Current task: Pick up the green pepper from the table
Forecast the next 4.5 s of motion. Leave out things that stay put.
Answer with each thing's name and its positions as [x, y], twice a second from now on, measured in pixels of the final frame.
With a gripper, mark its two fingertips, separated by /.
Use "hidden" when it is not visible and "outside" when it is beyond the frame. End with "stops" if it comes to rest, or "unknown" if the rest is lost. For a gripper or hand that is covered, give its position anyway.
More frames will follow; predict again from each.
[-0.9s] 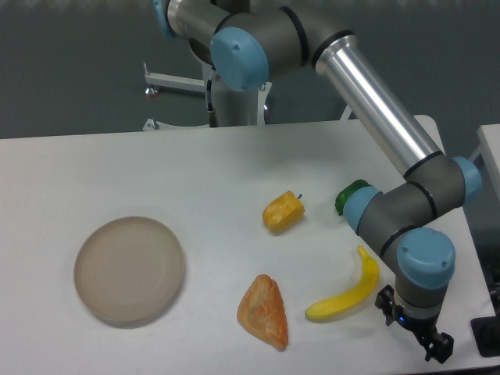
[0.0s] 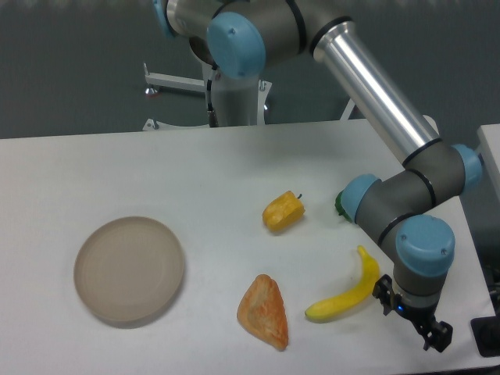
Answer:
green bell pepper: [355, 200] [355, 200] [355, 200] [355, 200] [355, 200] [355, 200] [357, 202] [362, 205] [370, 214] [366, 229]
gripper: [427, 346]/[390, 313] [428, 279]/[391, 250] [426, 218]/[389, 193] [402, 203]/[368, 180] [390, 198]/[357, 176] [385, 201]/[352, 178] [381, 204]/[351, 184] [371, 200]/[363, 194] [385, 209]/[376, 203] [377, 226]/[368, 219]

